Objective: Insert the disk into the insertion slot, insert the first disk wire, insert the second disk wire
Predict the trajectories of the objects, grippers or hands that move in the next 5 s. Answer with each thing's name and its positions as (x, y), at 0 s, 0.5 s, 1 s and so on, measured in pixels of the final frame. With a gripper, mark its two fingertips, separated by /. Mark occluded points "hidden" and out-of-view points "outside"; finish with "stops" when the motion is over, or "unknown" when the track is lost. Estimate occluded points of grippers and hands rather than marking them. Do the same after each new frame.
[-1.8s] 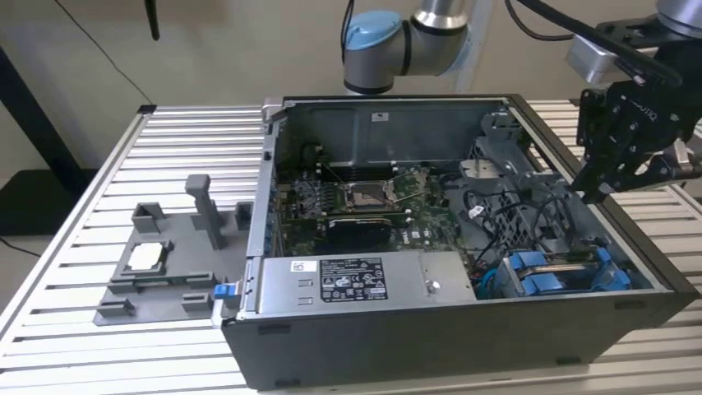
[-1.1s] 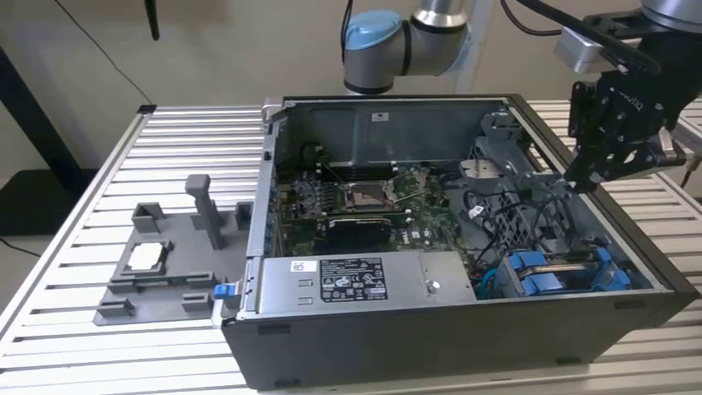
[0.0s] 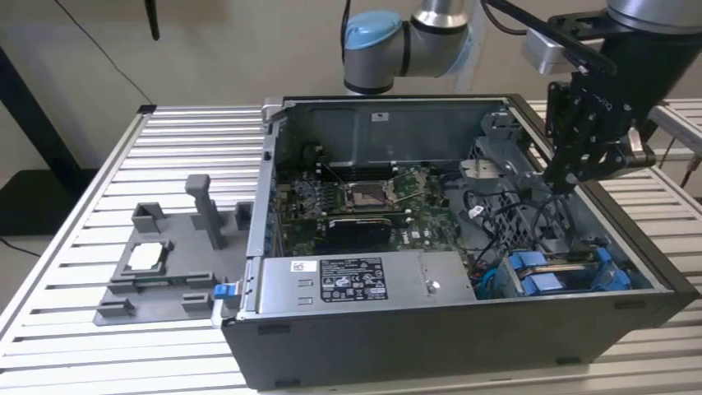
gripper: (554, 180)/(561, 192) (550, 178)/(557, 189) (544, 177)/(551, 189) (540, 179)/(548, 190) (538, 184)/(546, 195) (531, 184)/(539, 194) (524, 185)/(532, 196) (516, 187)/(525, 197) stops

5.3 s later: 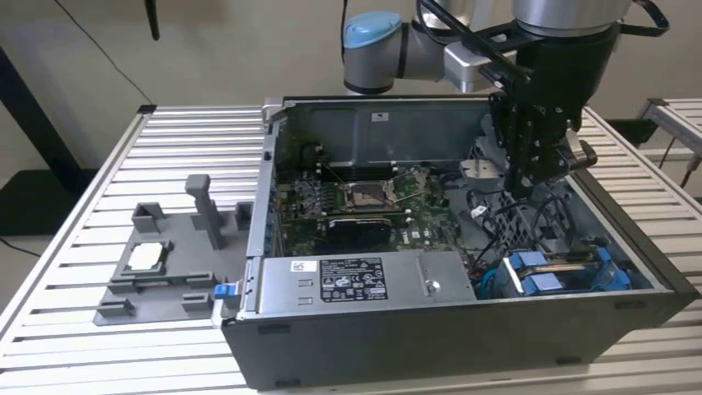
black disk wire with white tag: (484, 212) (484, 212) (484, 212) (485, 212) (489, 212) (494, 213) (499, 214) (503, 214) (507, 214) (511, 214) (513, 214)
gripper: (517, 190)/(521, 195) (517, 190)/(521, 195) (517, 191)/(521, 195) (521, 194)/(524, 198) (529, 196)/(532, 199) (539, 198)/(542, 202) (545, 202)/(549, 206) (549, 207)/(553, 211) (554, 212)/(558, 216) (560, 219)/(564, 224) (566, 228)/(570, 232)

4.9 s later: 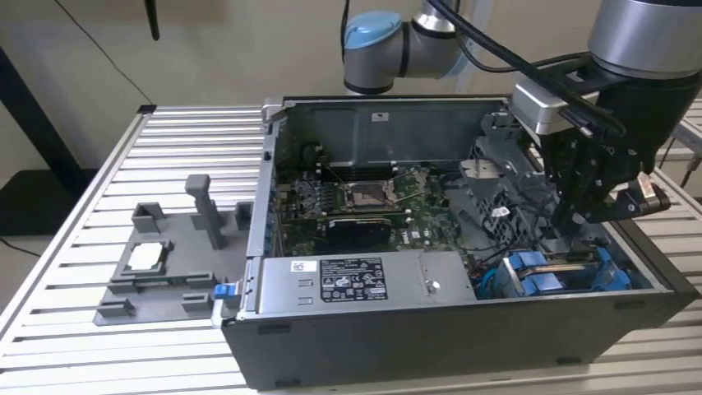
gripper: (565, 226)/(569, 231) (565, 233)/(569, 237) (563, 233)/(566, 238) (562, 233)/(565, 237) (564, 235)/(568, 240) (567, 235)/(570, 240) (566, 236)/(570, 240) (566, 237)/(569, 242) (565, 240)/(569, 245) (564, 242)/(567, 247) (562, 245)/(566, 249)

